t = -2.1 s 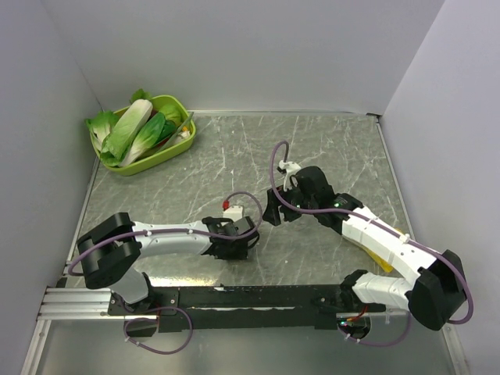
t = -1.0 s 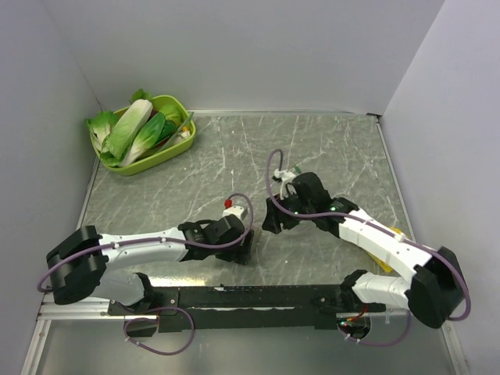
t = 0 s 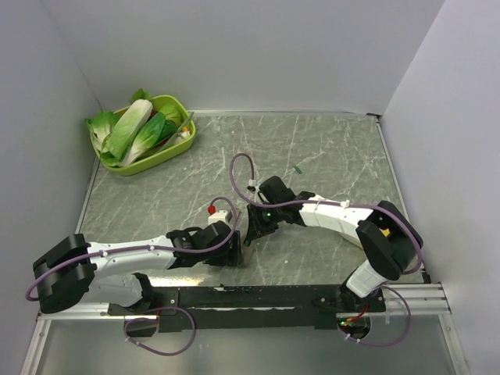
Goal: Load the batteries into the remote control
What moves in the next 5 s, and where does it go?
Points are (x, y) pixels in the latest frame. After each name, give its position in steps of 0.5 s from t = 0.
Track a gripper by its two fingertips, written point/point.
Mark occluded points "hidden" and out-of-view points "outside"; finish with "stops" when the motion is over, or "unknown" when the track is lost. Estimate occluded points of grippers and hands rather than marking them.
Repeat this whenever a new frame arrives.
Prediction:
robot's left gripper: (222, 258)/(242, 259) (222, 258)/(241, 259) (222, 258)/(241, 259) (221, 255)/(240, 255) (219, 255)/(238, 255) (219, 256)/(237, 255) (218, 257)/(237, 256) (218, 259)/(235, 258) (220, 258)/(237, 257) (220, 257)/(236, 256) (221, 250)/(236, 249)

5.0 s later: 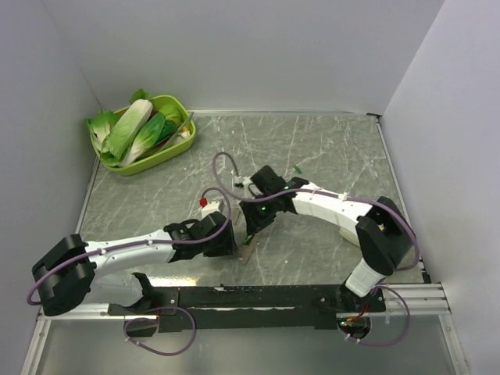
robot's left gripper: (221, 249)/(236, 248) (236, 234)/(251, 235) (238, 233)/(252, 236) (240, 235)/(252, 238) (237, 234)/(249, 238) (237, 234)/(249, 237) (241, 234)/(249, 237) (235, 233)/(250, 237) (238, 227)/(254, 230) (242, 241)/(247, 242) (241, 243)/(246, 244)
robot's right gripper: (248, 233)/(252, 231) (259, 230)/(268, 230) (257, 225)/(265, 228) (255, 228)/(263, 231) (254, 229)/(262, 232) stops

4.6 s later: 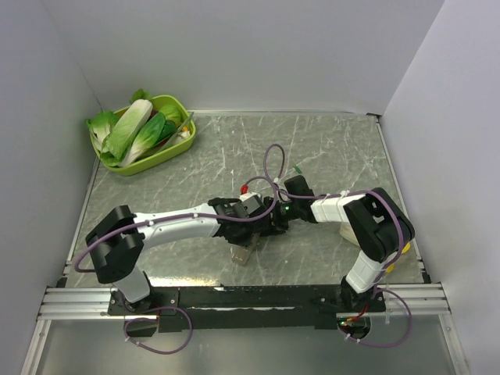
robot's left gripper: (241, 243)/(245, 244) (242, 243)/(247, 244) (241, 242)/(244, 243) (244, 241)/(244, 242) (241, 239)/(244, 240) (198, 226)/(220, 218) (185, 230)/(204, 217) (192, 229)/(209, 217) (211, 227)/(222, 218) (225, 229)/(232, 222) (232, 228)/(237, 223)
robot's right gripper: (252, 231)/(260, 234) (252, 231)/(260, 234) (252, 231)/(260, 235) (251, 231)/(259, 235) (252, 232)/(261, 235) (244, 236)/(264, 235) (234, 246)/(256, 244) (239, 246)/(253, 242) (243, 246)/(252, 235) (241, 249)/(247, 236) (238, 244)/(244, 232)

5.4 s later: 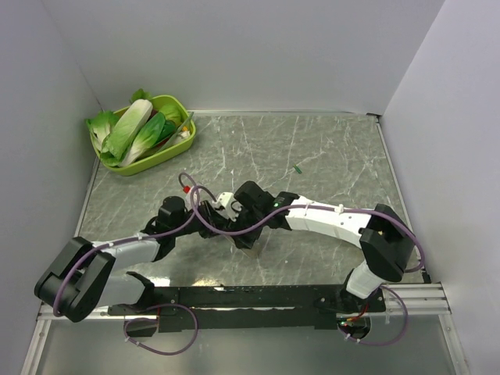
beige remote control: (245, 237) (244, 233) (237, 241) (232, 242) (228, 244) (228, 246) (231, 246) (237, 242) (241, 233) stops
green battery: hidden (242, 225) (264, 239) hidden (267, 234) hidden (268, 238) hidden hidden (236, 218) (235, 218)
robot's left gripper: (233, 227)/(235, 226) (233, 218)/(235, 216) (229, 228)/(232, 226) (222, 229)/(225, 228) (220, 232)/(222, 231) (222, 234)/(224, 233) (225, 234)/(227, 233) (230, 231)/(232, 231) (234, 216)/(236, 215) stops
robot's right gripper: (238, 245)/(244, 233) (243, 233)/(251, 223) (244, 233)/(253, 225) (261, 233)/(273, 227) (262, 234)/(267, 228) (263, 240)/(266, 235) (265, 237)/(265, 237) (246, 219)/(246, 219) (231, 219)/(231, 219) stops

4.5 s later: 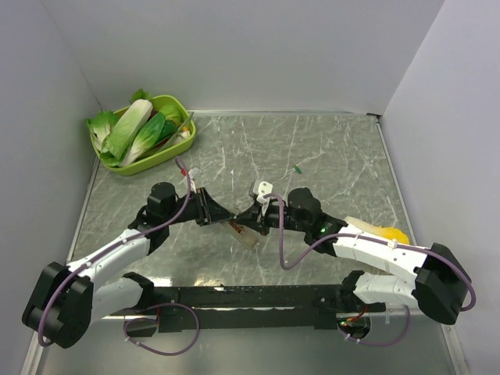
beige remote control: (241, 231) (239, 230) (238, 229) (234, 227) (235, 222) (236, 218) (237, 216) (237, 211) (236, 199) (234, 187) (231, 184)
green battery: (236, 218) (235, 218) (234, 218) (230, 218) (231, 217) (232, 213) (233, 211) (234, 206) (235, 194) (233, 183) (230, 181)
robot's left gripper: (232, 216)/(234, 215) (231, 215)/(233, 214) (230, 214)/(232, 213) (227, 212)/(229, 211) (227, 208)/(230, 207) (229, 205)/(231, 204) (229, 202)/(232, 201) (220, 197)/(232, 191) (211, 197)/(223, 191) (226, 198)/(236, 195) (233, 199)/(239, 198)
robot's right gripper: (235, 218)/(235, 218) (234, 221)/(234, 221) (234, 219)/(234, 219) (231, 223)/(234, 216) (234, 231)/(246, 209) (240, 240)/(250, 218) (241, 236)/(246, 224) (240, 235)/(246, 224) (239, 222)/(248, 213) (230, 212)/(241, 204) (226, 212)/(237, 203)

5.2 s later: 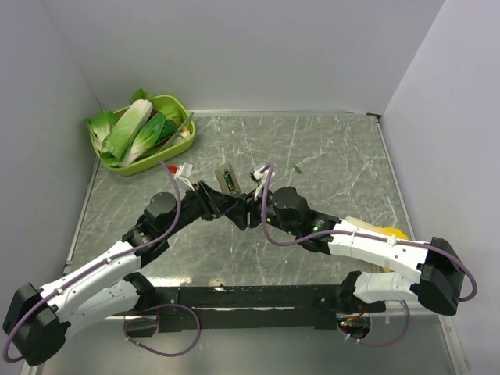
beige remote control: (230, 184) (230, 188) (228, 203) (231, 209) (233, 209) (233, 208) (233, 205) (231, 204) (228, 203) stops
green battery: (229, 181) (231, 184) (231, 197) (234, 203) (235, 203) (236, 202) (236, 200) (234, 199) (231, 198) stops
robot's left gripper: (234, 199)/(240, 198) (236, 200)/(237, 200) (229, 214)/(232, 215) (233, 220)/(236, 221) (235, 219)/(238, 219) (235, 218)/(238, 219) (236, 215)/(239, 216) (234, 214)/(237, 215) (230, 212)/(233, 213) (226, 216)/(228, 217) (223, 215)/(226, 215)
robot's right gripper: (226, 212)/(237, 203) (225, 214)/(237, 206) (246, 199)/(257, 193) (238, 189)/(243, 188) (236, 196)/(241, 195) (237, 196)/(239, 195) (238, 192)/(238, 192) (235, 194)/(235, 194) (231, 193)/(231, 193) (229, 197)/(229, 197) (231, 196)/(234, 195)

